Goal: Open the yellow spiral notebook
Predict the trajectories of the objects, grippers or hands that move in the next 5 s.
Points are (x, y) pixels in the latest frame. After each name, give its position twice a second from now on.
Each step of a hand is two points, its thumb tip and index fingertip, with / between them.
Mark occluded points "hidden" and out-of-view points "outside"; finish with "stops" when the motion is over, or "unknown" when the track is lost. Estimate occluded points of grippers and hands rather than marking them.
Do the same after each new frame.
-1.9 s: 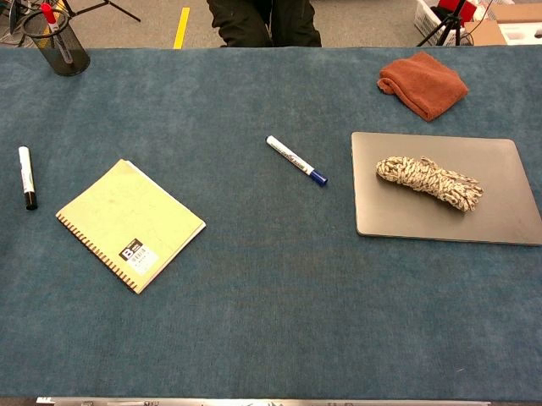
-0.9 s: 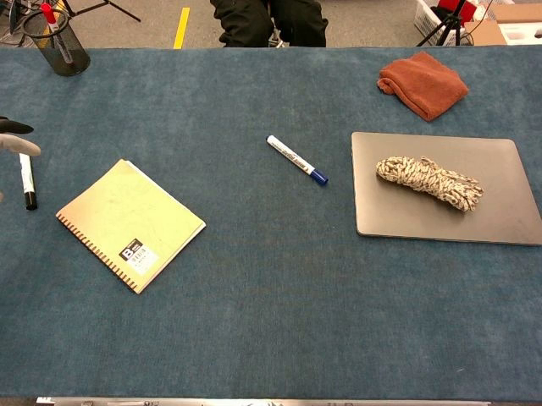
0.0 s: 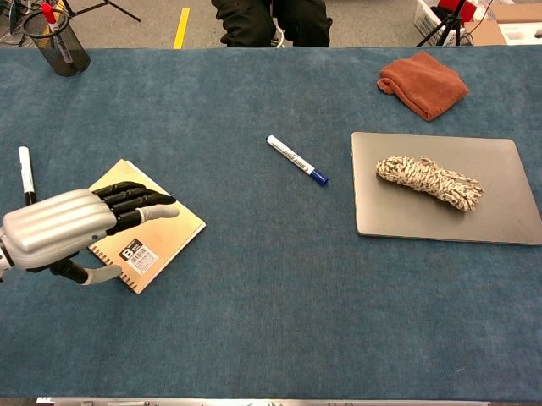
yellow spiral notebook: (130, 223) (130, 223) (130, 223) (128, 221) (123, 216) (122, 215) (122, 215) (123, 214) (137, 205) (141, 199) (142, 198)
five-fingered robot hand: (120, 270)/(178, 212) (153, 278)/(210, 222) (171, 281)/(227, 228) (162, 274)/(216, 223) (141, 272)/(198, 219) (118, 272)/(175, 220) (101, 270)/(157, 219) (105, 270)/(161, 220) (137, 256)/(192, 206) (159, 217)/(209, 164) (177, 163)/(190, 143)

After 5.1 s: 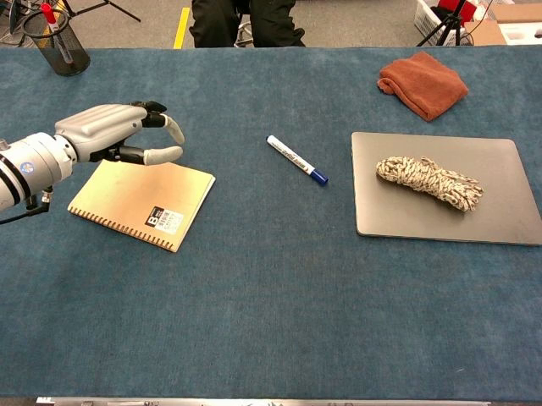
yellow spiral notebook: (142, 198) (142, 198) (140, 201) (127, 210) (138, 233) (144, 240) (144, 240) (144, 240) (142, 239) (138, 235) (124, 219)
five-fingered robot hand: (181, 151)/(182, 142) (171, 149)/(165, 142) (145, 163)/(137, 155) (110, 181)/(103, 174) (96, 220)/(96, 209) (105, 251)/(151, 185) (162, 252)/(221, 188) (196, 256)/(251, 193) (208, 251)/(259, 190) (204, 228)/(250, 167) (189, 195)/(225, 133)

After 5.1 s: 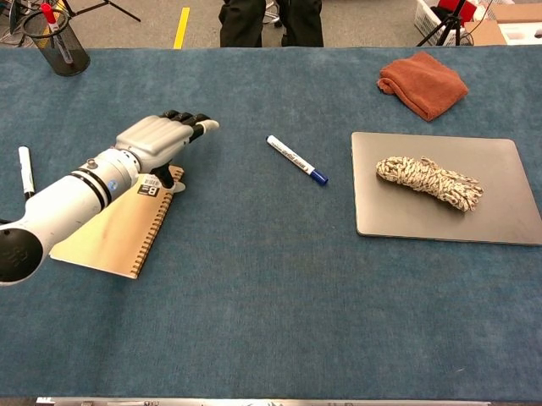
yellow spiral notebook: (119, 215) (118, 213) (118, 213) (118, 213) (118, 213) (128, 214) (135, 215) stops
five-fingered robot hand: (185, 187)/(218, 125) (154, 182)/(187, 116) (93, 206)/(83, 191) (73, 226)/(64, 212) (77, 239)/(71, 224) (104, 252)/(102, 235) (104, 250)/(130, 213) (82, 236)/(136, 185) (74, 229)/(130, 187) (80, 229)/(134, 190) (88, 230)/(140, 189)

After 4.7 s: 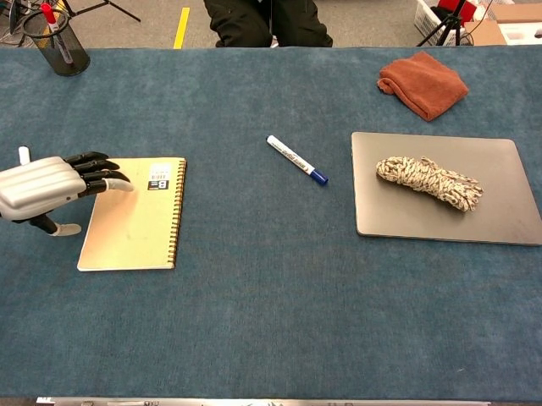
yellow spiral notebook: (135, 215) (140, 214) (168, 212) (191, 206) (199, 200) (185, 207) (133, 206) (121, 208) (130, 208) (154, 215) (163, 221)
five-fingered robot hand: (80, 228)/(133, 189) (92, 231)/(144, 189) (124, 235)/(170, 189) (152, 227)/(193, 180) (163, 214)/(181, 211) (151, 210)/(163, 211) (94, 199)/(104, 200) (123, 186)/(131, 191) (177, 185)/(188, 188) (223, 201)/(241, 200) (245, 202)/(291, 156)

